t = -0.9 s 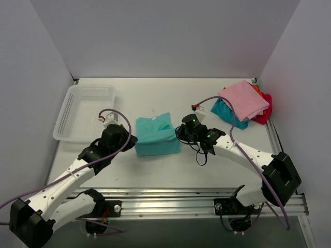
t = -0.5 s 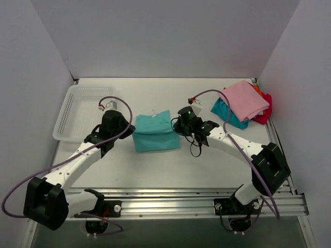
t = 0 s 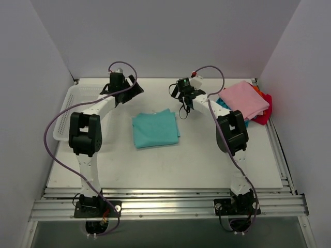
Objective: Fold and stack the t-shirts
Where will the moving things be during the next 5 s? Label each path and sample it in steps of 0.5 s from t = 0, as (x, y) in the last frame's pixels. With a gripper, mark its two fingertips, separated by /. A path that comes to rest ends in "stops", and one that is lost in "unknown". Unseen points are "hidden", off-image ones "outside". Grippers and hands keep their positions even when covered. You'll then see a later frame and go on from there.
light teal t-shirt: (156, 129) (156, 129) (156, 129) (153, 129) (146, 130) (146, 124) (177, 95) (196, 91) (224, 84) (232, 95) (241, 102)
robot's left gripper: (132, 97)/(143, 89) (128, 89)/(139, 83) (130, 92)/(141, 85) (130, 92)/(141, 86) (129, 95)/(141, 88) (125, 98)/(135, 90) (124, 98)/(133, 90) (124, 96)/(132, 88) stops
robot's right gripper: (176, 94)/(190, 101) (186, 114)/(200, 122) (169, 123)/(178, 129) (164, 121)/(171, 126) (159, 129)/(164, 131) (159, 125)/(159, 125) (185, 84)/(185, 84) (206, 80)/(206, 80) (235, 71)/(235, 71) (248, 90)/(248, 90) (261, 112)/(261, 112)

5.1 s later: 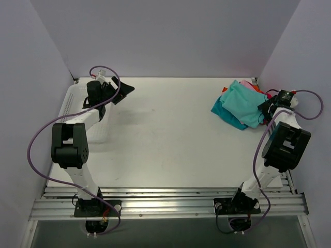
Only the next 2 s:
light teal t-shirt: (243, 104) (242, 105) (244, 104) (247, 103) (249, 103)
robot's right gripper: (260, 110)/(263, 115) (250, 98)/(261, 111) (229, 97)/(244, 108) (222, 105)/(239, 115) (221, 106)/(237, 116)

